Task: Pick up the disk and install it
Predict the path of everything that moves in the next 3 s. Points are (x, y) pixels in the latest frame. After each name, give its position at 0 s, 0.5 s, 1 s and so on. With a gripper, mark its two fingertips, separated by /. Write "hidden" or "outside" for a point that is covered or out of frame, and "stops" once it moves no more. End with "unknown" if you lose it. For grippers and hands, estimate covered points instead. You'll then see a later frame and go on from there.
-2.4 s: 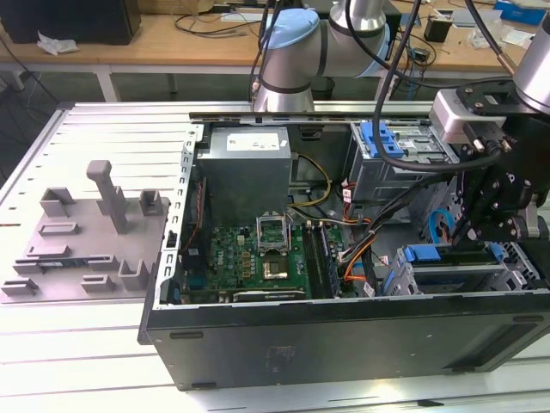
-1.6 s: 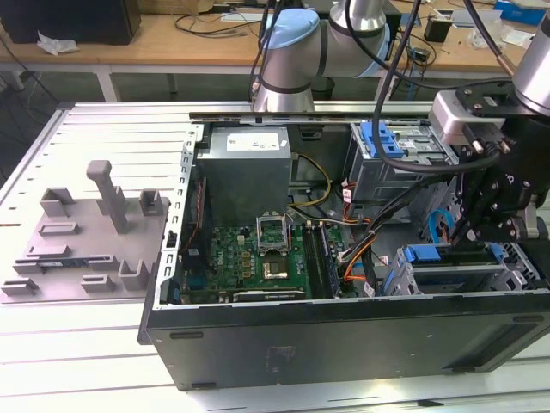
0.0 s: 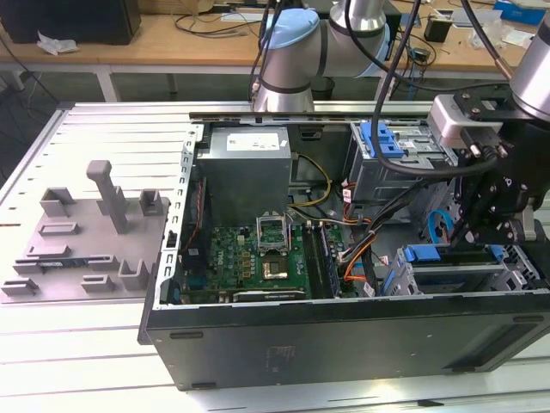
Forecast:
gripper: (459, 242)/(461, 246) (459, 242)/(461, 247) (458, 243)/(460, 247) (458, 243)/(460, 247) (458, 242)/(460, 247) (459, 224)/(466, 239) (452, 221)/(452, 222)

